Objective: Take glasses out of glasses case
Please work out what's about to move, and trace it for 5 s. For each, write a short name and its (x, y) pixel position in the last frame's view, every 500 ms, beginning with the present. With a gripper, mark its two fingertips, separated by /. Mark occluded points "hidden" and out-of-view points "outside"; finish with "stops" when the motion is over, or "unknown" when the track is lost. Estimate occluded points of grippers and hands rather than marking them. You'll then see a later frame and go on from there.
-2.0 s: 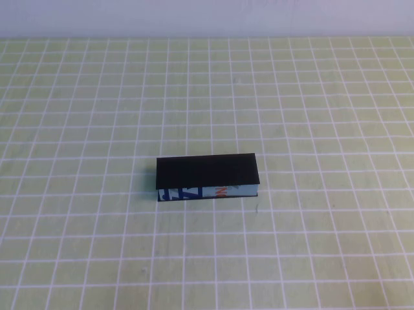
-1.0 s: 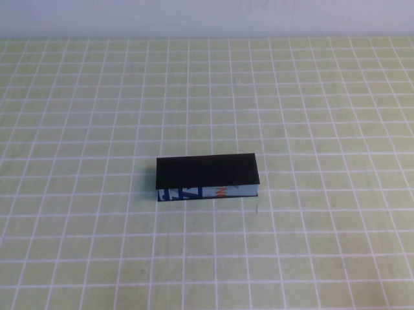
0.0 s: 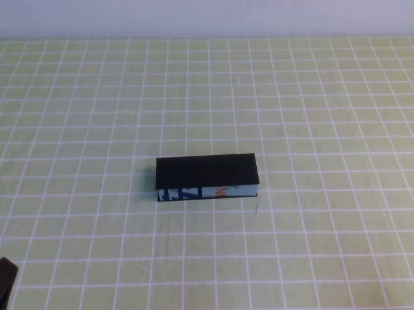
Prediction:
robot's left gripper: (5, 268)/(5, 268) (61, 210)/(61, 210) (137, 106)/(137, 106) (186, 131)/(186, 131) (183, 155)/(183, 155) (182, 157)/(182, 157) stops
robot's right gripper: outside outside outside outside outside outside (409, 194)/(409, 194) (259, 195)/(259, 195) (210, 214)/(211, 195) (204, 198)/(204, 178) (209, 192)/(210, 173)

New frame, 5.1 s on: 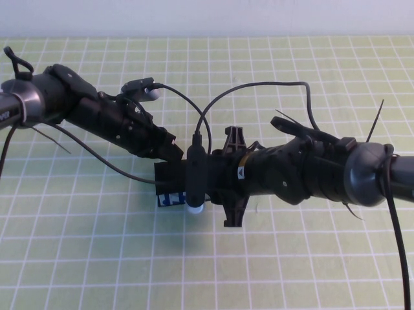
black glasses case with blue patterned sides: (206, 180) (205, 178) (205, 176) (204, 174) (203, 174) (202, 174) (201, 175) (201, 176) (201, 176) (201, 172) (204, 161)
robot's left gripper: (181, 158)/(181, 158) (181, 158)/(181, 158) (176, 150)/(176, 150) (157, 128)/(157, 128) (164, 176)/(164, 176) (174, 175)/(174, 175) (166, 166)/(166, 166) (166, 166)/(166, 166) (166, 166)/(166, 166) (167, 167)/(167, 167) (173, 173)/(173, 173)
robot's right gripper: (208, 189)/(208, 171) (208, 185)/(208, 173) (205, 164)/(205, 162) (203, 159)/(203, 158) (200, 154)/(200, 153) (200, 154)/(200, 154) (199, 155)/(199, 154) (197, 150)/(199, 141) (185, 190)/(186, 190) (215, 161)/(215, 161) (209, 135)/(209, 135)

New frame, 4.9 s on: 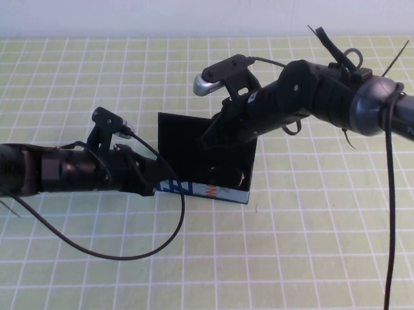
black glasses case with blue patterned sides: (204, 159) (204, 170) (206, 164) stops
robot's left gripper: (172, 171)/(172, 171) (173, 175)/(173, 175) (175, 177)/(175, 177) (178, 162)/(178, 162) (157, 152)/(157, 152) (150, 155)/(150, 155) stops
robot's right gripper: (209, 136)/(209, 136) (211, 147)/(211, 147) (208, 135)/(209, 135) (188, 133)/(188, 133) (200, 169)/(202, 163) (200, 179)/(203, 166) (200, 178)/(203, 166) (199, 172)/(204, 155) (198, 177)/(202, 161) (200, 177)/(204, 161) (200, 180)/(204, 164)

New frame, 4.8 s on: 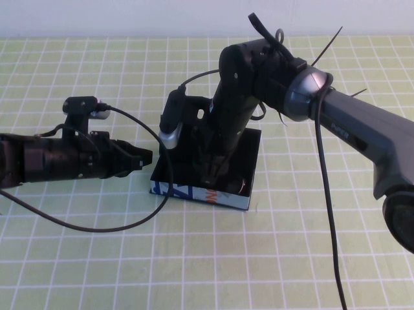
black-framed glasses: (208, 180) (208, 181) (208, 181) (208, 182) (209, 182) (216, 158) (230, 119) (243, 81) (362, 143) (318, 191) (314, 193)
robot's left gripper: (151, 156)/(151, 156) (151, 157)/(151, 157) (151, 157)/(151, 157) (151, 157)/(151, 157) (151, 157)/(151, 157) (151, 157)/(151, 157) (148, 133)/(148, 133) (144, 112)/(144, 112) (145, 114)/(145, 114) (148, 128)/(148, 128) (147, 128)/(147, 128)
robot's right gripper: (200, 177)/(203, 161) (202, 186)/(206, 169) (200, 184)/(204, 166) (200, 184)/(203, 172) (202, 181)/(202, 178) (199, 163)/(199, 163) (195, 126)/(195, 125) (241, 72)/(242, 72) (358, 129)/(359, 129) (315, 179)/(316, 179) (312, 184)/(326, 186)

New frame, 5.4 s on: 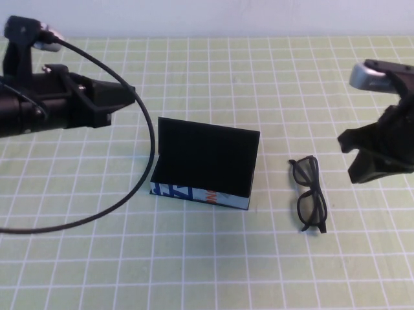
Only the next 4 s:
robot's left gripper: (132, 92)/(132, 92) (35, 135)/(35, 135) outside outside outside outside outside outside outside
robot's right gripper: (354, 177)/(355, 177) outside outside outside outside outside stops

